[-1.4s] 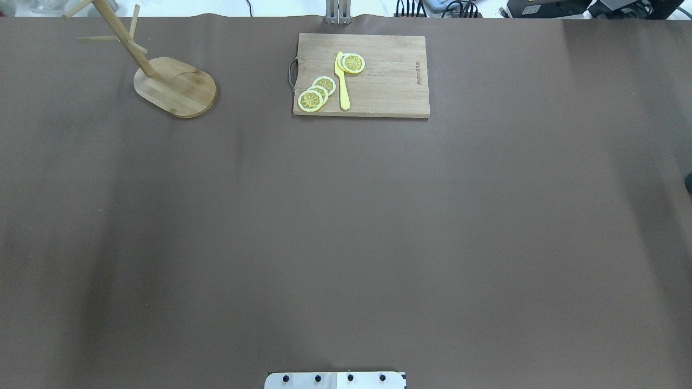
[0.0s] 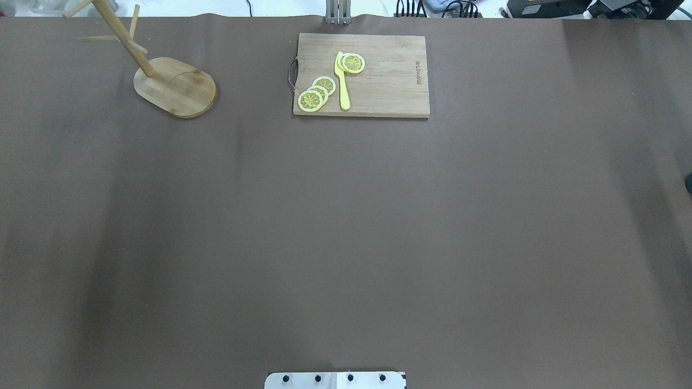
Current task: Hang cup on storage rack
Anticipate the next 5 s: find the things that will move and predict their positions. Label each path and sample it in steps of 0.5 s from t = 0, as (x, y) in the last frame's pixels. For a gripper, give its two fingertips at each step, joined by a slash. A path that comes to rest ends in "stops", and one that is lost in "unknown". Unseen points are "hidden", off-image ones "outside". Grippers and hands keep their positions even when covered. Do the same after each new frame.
blue-grey mug: (691, 185) (691, 185) (691, 185) (691, 185) (691, 185) (691, 185) (691, 184) (691, 182) (667, 162) (583, 140) (481, 142)
robot's right gripper: outside outside outside outside outside outside outside outside outside (624, 129)/(626, 129) (504, 144)/(505, 145)

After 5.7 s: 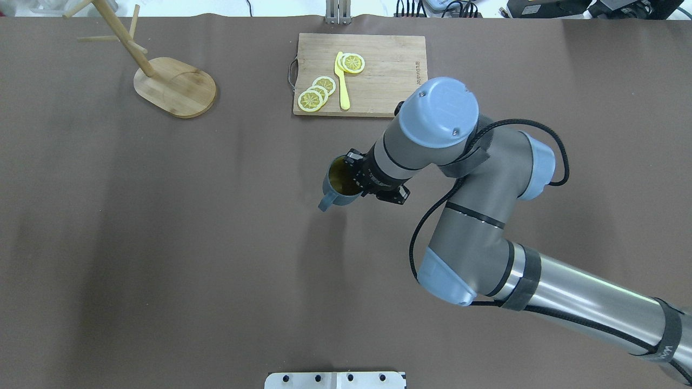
blue-grey mug: (343, 180) (333, 198) (322, 215) stops
robot's left gripper: outside outside outside outside outside outside (46, 132)/(73, 137) (150, 148)/(174, 159) (204, 155)/(228, 175) (245, 159)/(271, 181) (271, 198)/(296, 221)
robot's right gripper: (366, 189)/(368, 190) (348, 209)/(349, 210) (343, 221)/(345, 223) (338, 223)/(347, 230) (334, 206)/(361, 227) (394, 184)/(436, 209) (457, 167)/(502, 184) (502, 160)/(548, 172) (545, 152)/(592, 156) (597, 136)/(642, 136) (632, 127)/(676, 126)

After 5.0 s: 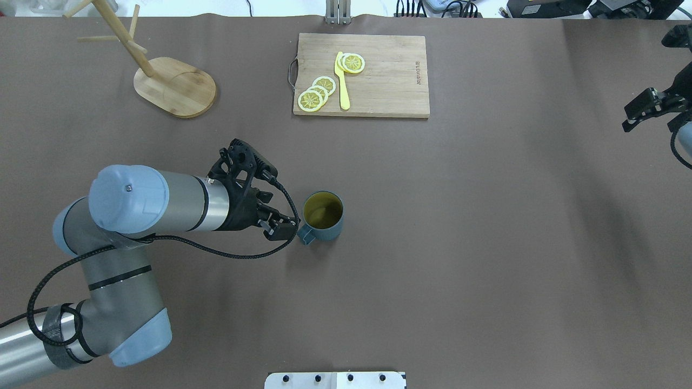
robot's left gripper: (271, 199)/(296, 223) (283, 225)/(307, 249) (287, 228)/(308, 250) (293, 224)/(313, 245) (296, 213)/(316, 234) (296, 219)/(317, 239) (295, 233)/(316, 253) (297, 232)/(317, 251) (299, 232)/(316, 249) (304, 234)/(315, 245) (309, 234)/(316, 241)
robot's right gripper: (633, 127)/(677, 126) (644, 127)/(688, 127) (650, 131)/outside stops

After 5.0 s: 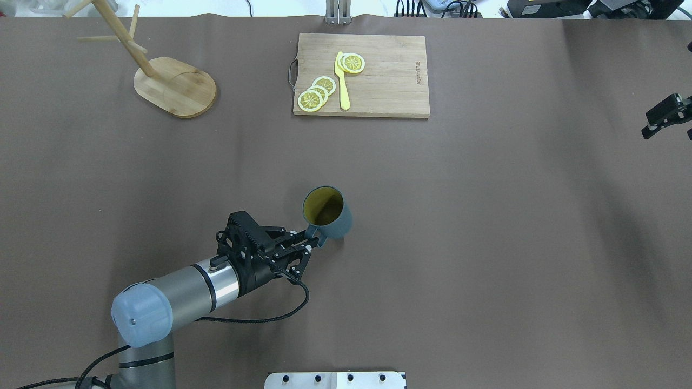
blue-grey mug: (327, 213) (310, 170) (290, 128) (259, 94) (238, 73) (224, 46) (211, 19) hidden hidden hidden hidden
robot's left gripper: (310, 234)/(316, 240) (302, 199)/(308, 205) (272, 148)/(279, 151) (243, 114)/(249, 115) (221, 95)/(225, 93) (206, 67)/(208, 62) (197, 34)/(197, 25) (180, 13)/(177, 3) outside outside outside
robot's right gripper: (653, 133)/outside (654, 133)/outside (653, 132)/outside (652, 130)/outside (652, 128)/outside (651, 125)/outside (651, 123)/outside (651, 122)/outside stops

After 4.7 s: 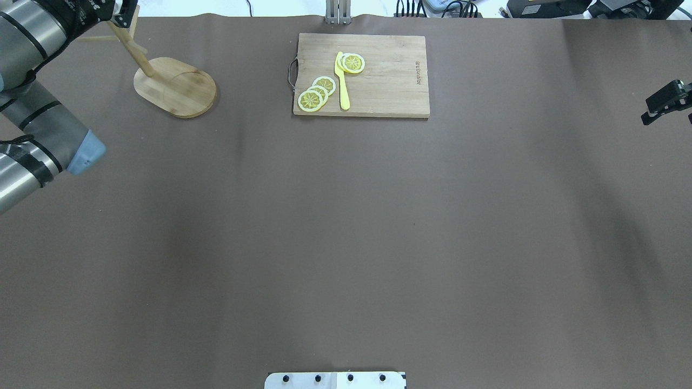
robot's left gripper: outside outside outside (114, 1)/outside (115, 3)/outside (123, 16)/outside (123, 23)/outside (105, 28)/outside (91, 21)/outside (41, 27)/(42, 10) outside/(23, 39)

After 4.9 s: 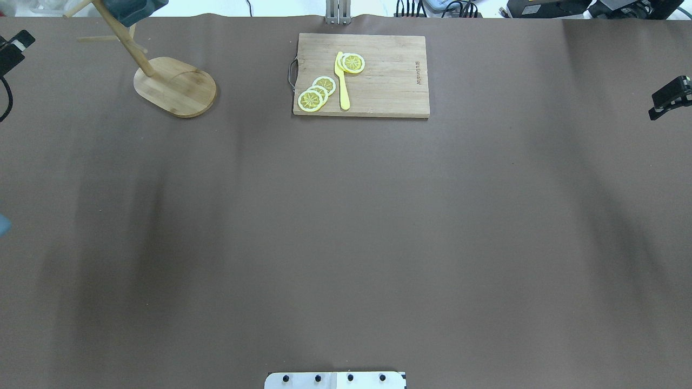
robot's left gripper: (4, 38)/(30, 35) outside/(4, 46) outside outside outside outside outside outside outside outside outside
robot's right gripper: (660, 114)/outside (668, 110)/outside (674, 109)/outside (675, 109)/outside (678, 113)/outside outside outside outside outside outside outside

